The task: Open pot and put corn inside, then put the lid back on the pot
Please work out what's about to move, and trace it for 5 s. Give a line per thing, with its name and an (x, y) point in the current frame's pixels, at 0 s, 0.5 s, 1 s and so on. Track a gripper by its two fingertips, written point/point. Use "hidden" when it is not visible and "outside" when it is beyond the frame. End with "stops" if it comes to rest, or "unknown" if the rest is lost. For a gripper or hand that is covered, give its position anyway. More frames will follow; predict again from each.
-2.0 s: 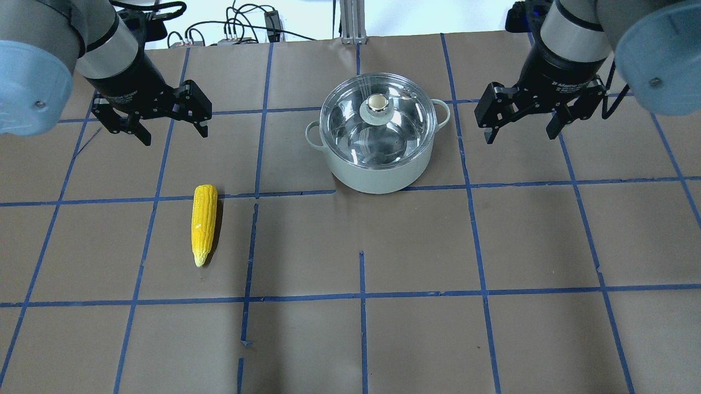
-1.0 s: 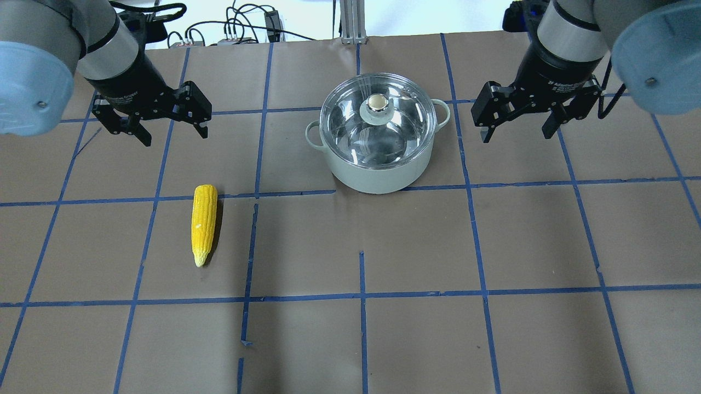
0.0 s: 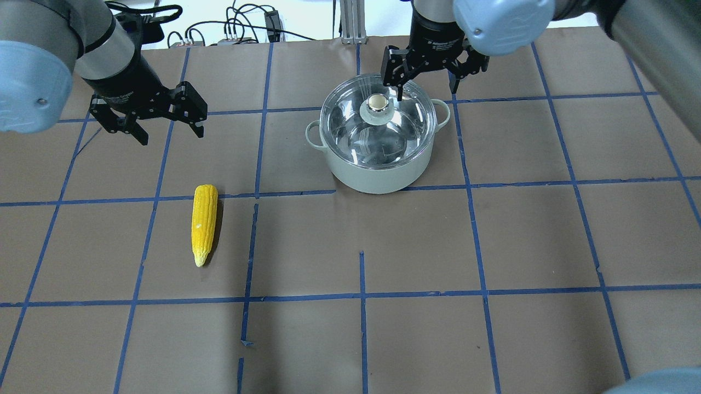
yellow corn cob: (204, 223) (204, 223) (204, 223) (204, 223) (204, 223) (204, 223) (204, 223) (204, 223) (206, 223) (199, 211) (185, 169)
glass lid with knob: (378, 119) (378, 119) (378, 119) (378, 119) (378, 119) (378, 119) (379, 119) (383, 119) (384, 113) (391, 94) (439, 75)
robot's left gripper: (151, 138)/(200, 133) (176, 147)/(219, 149) (179, 171)/(216, 173) (183, 198)/(219, 197) (183, 204)/(219, 201) (183, 205)/(219, 198) (183, 209)/(219, 202) (189, 213)/(222, 206) (201, 212)/(215, 210) (196, 198)/(207, 196) (177, 154)/(189, 151)
robot's right gripper: (390, 99)/(437, 92) (370, 103)/(414, 96) (362, 100)/(405, 94) (358, 100)/(401, 94) (358, 101)/(397, 96) (363, 103)/(392, 100) (366, 105)/(390, 102) (371, 104)/(393, 102) (371, 97)/(393, 94) (377, 77)/(401, 73) (423, 54)/(449, 47)

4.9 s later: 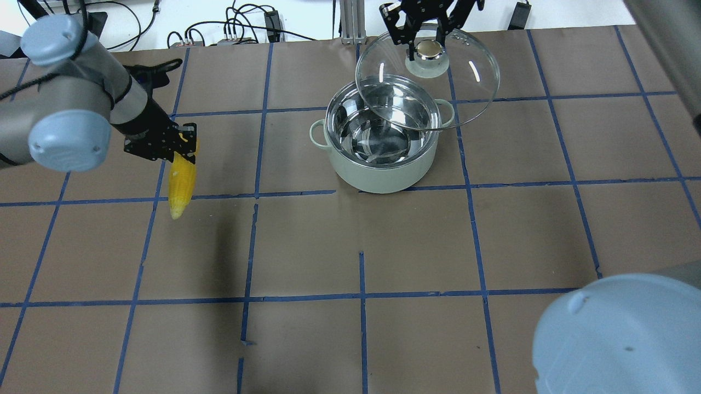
yellow corn cob: (182, 176) (212, 135) (270, 132) (325, 131) (354, 123) (372, 115) (380, 117) (384, 124) stops
glass lid with knob: (427, 78) (503, 62) (552, 60) (567, 57) (561, 60) (556, 75) (552, 94) (547, 113) (541, 127) (538, 130) (502, 131)
robot's left gripper: (180, 163)/(192, 160) (206, 120)/(220, 117) (272, 117)/(286, 112) (315, 113)/(328, 108) (343, 108)/(356, 104) (363, 91)/(374, 87) (355, 99)/(393, 87) (329, 107)/(374, 104) (256, 131)/(299, 132) (163, 161)/(208, 154) (139, 147)/(186, 136)
robot's right gripper: (413, 57)/(439, 51) (487, 40)/(514, 33) (543, 39)/(570, 32) (554, 35)/(581, 29) (549, 33)/(576, 27) (543, 47)/(570, 42) (540, 72)/(569, 67) (539, 92)/(568, 86) (527, 108)/(555, 102) (524, 110)/(552, 104) (483, 112)/(510, 107)

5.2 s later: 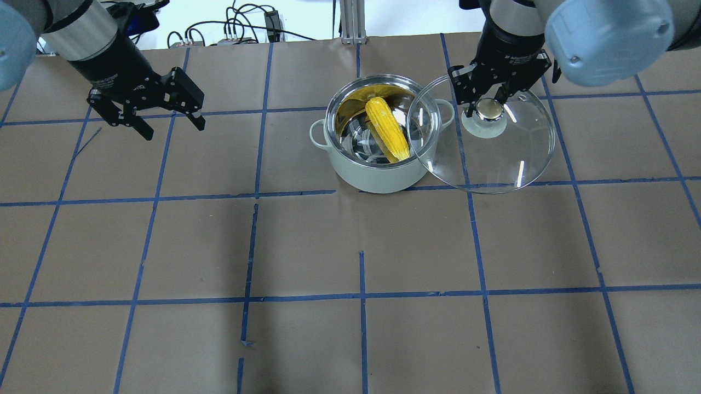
glass lid with knob: (481, 131) (458, 121) (439, 113) (417, 113) (401, 114) (392, 113) (387, 114) stops
robot's left gripper: (151, 137)/(199, 127) (175, 126)/(223, 118) (153, 131)/(205, 124) (147, 135)/(200, 128) (147, 134)/(200, 128) (146, 132)/(200, 125) (146, 132)/(200, 125) stops
robot's right gripper: (468, 113)/(495, 109) (442, 102)/(467, 99) (427, 97)/(451, 94) (403, 97)/(426, 94) (390, 98)/(412, 95) (380, 98)/(402, 95) (375, 101)/(396, 98) (373, 102)/(394, 99) (373, 103)/(394, 100) (374, 101)/(395, 98) (372, 92)/(393, 89)

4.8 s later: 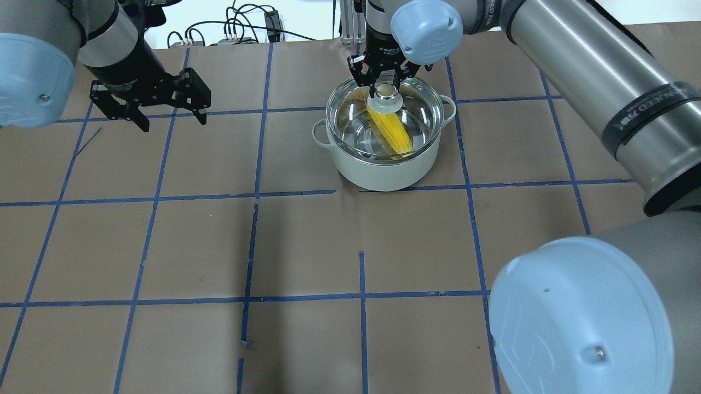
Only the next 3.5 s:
robot's right gripper: (372, 94)/(393, 91) (370, 93)/(391, 90) (361, 95)/(394, 90) (359, 95)/(401, 88) (382, 80)/(424, 74) (422, 69)/(467, 62) (442, 72)/(489, 65) (464, 106)/(514, 99)

